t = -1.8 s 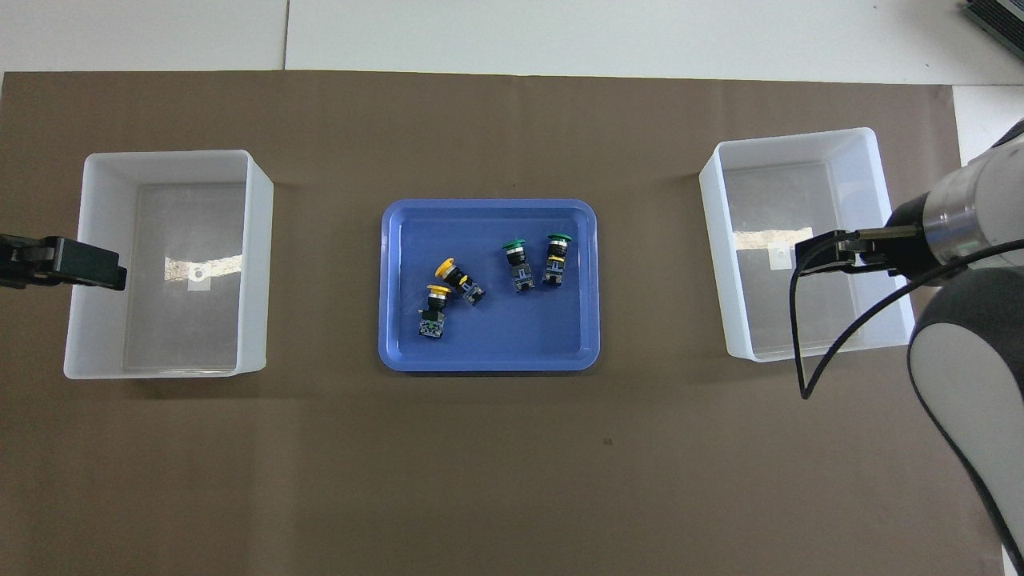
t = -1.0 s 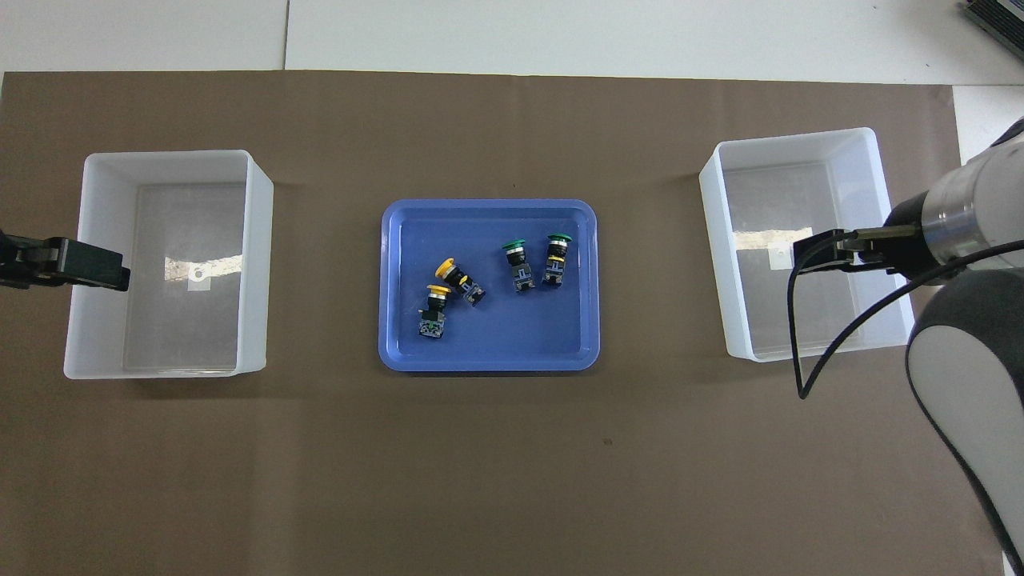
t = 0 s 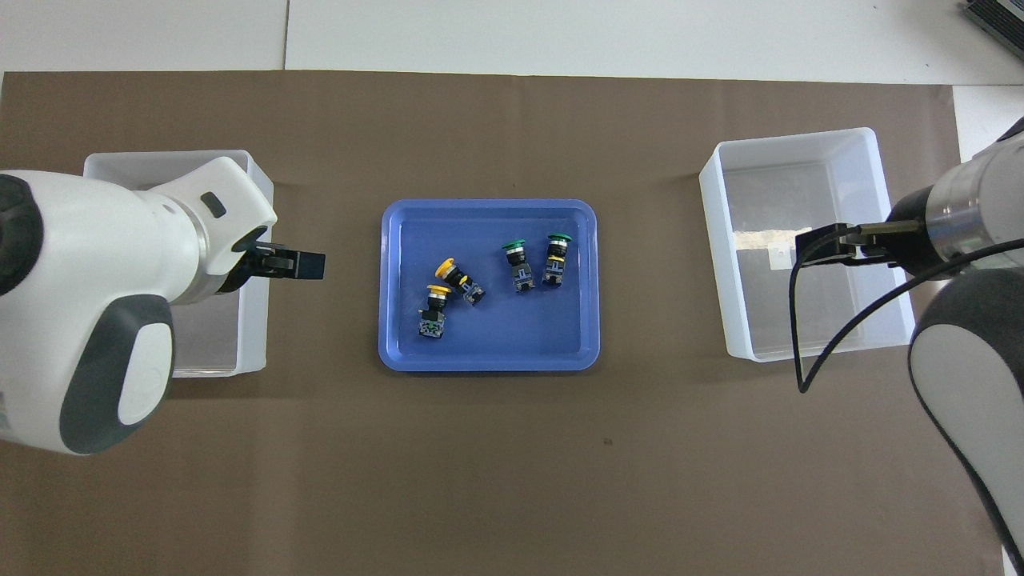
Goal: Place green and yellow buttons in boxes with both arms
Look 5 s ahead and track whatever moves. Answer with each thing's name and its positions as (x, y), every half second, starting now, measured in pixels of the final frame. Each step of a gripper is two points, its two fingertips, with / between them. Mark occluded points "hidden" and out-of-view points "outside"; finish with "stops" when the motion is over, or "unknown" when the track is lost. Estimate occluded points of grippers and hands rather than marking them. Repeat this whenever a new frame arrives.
yellow button: (434, 312) (434, 312) (434, 312) hidden (434, 312) (374, 279) (232, 251) (174, 259) (184, 289) (190, 298) (190, 298)
green button: (555, 259) (555, 259) (555, 259) (555, 259) (555, 259) (555, 259) (555, 259) (564, 249) (661, 209) (775, 195) (788, 194)
robot's left gripper: (312, 261)/(240, 252) (401, 283)/(340, 272) (457, 314)/(402, 301) (462, 320)/(411, 307) (445, 313)/(419, 306) (399, 283)/(371, 279) (250, 243)/(217, 249) (161, 244)/(133, 255) (194, 285)/(167, 294) (195, 270)/(139, 287) (249, 227)/(189, 258)
robot's right gripper: (888, 257)/(804, 257) (853, 242)/(773, 245) (740, 223)/(670, 223) (664, 223)/(604, 219) (597, 244)/(548, 239) (578, 251)/(542, 247) (576, 257)/(542, 254) (564, 256)/(545, 254) (672, 213)/(650, 209) (787, 198)/(765, 198) (799, 196)/(779, 196)

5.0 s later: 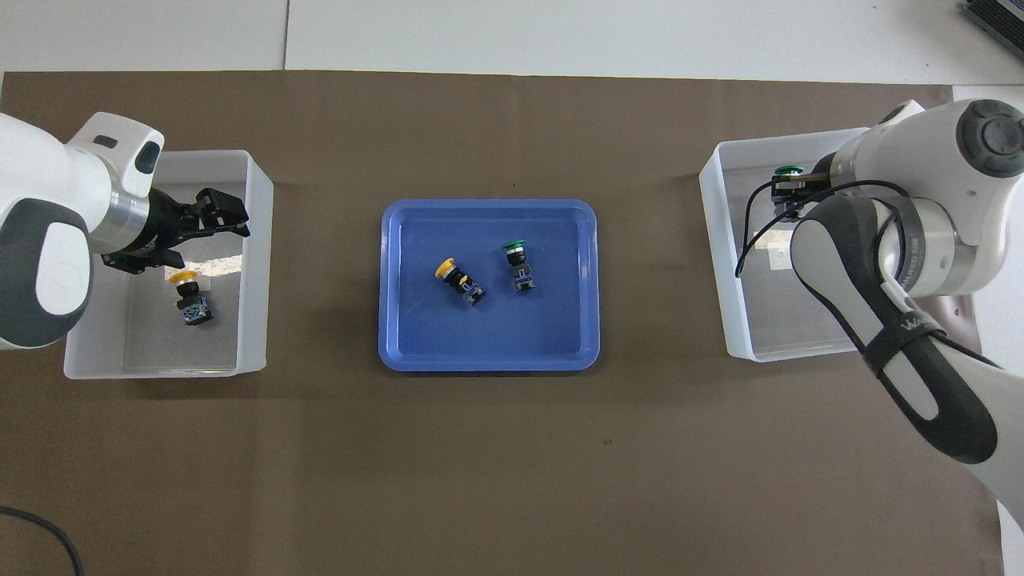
yellow button: (459, 282) (459, 282) hidden hidden hidden hidden (195, 217) (161, 247) (194, 271) (212, 279) (221, 283)
green button: (518, 266) (518, 266) (518, 266) (518, 266) (518, 266) (518, 266) (518, 266) hidden (555, 248) (628, 213) (714, 187)
robot's left gripper: (241, 228)/(180, 257) (380, 219)/(338, 269) (467, 252)/(432, 300) (488, 272)/(455, 314) (474, 294)/(460, 308) (382, 246)/(366, 261) (216, 230)/(195, 245) (183, 268)/(162, 278) (213, 298)/(192, 303) (223, 299)/(200, 303) (215, 276)/(155, 286)
robot's right gripper: (798, 196)/(778, 195) (806, 197)/(787, 196) (803, 195)/(784, 194) (825, 183)/(769, 184) (848, 190)/(783, 191) (719, 193)/(657, 195) (592, 230)/(534, 236) (550, 256)/(495, 262) (540, 266)/(508, 270) (597, 229)/(576, 229) (729, 188)/(707, 188)

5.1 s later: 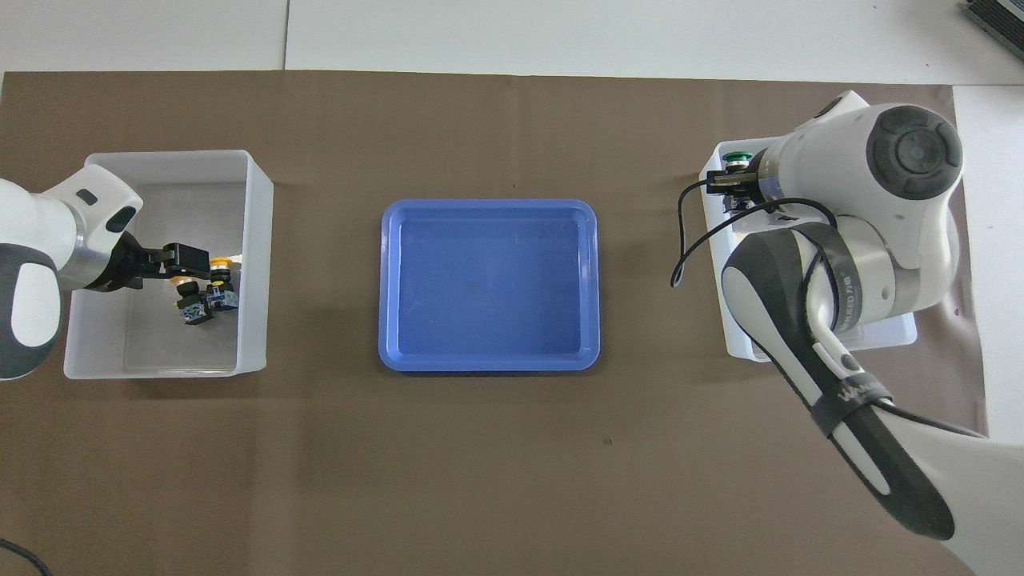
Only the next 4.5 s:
green button: (738, 182) (777, 186) (760, 192) (763, 199) stops
robot's left gripper: (198, 269)/(134, 278) (176, 280)/(101, 277) (184, 302)/(104, 299) (149, 282)/(60, 282) (125, 269)/(33, 270) (126, 272)/(34, 273) (129, 273)/(37, 273) stops
robot's right gripper: (751, 186)/(729, 186) (787, 187)/(766, 187) (767, 194)/(748, 194) (777, 196)/(758, 196) (790, 197)/(750, 197) (826, 182)/(765, 183) (895, 220)/(819, 219) (927, 258)/(844, 257) (917, 263)/(836, 262) (909, 272)/(829, 270)

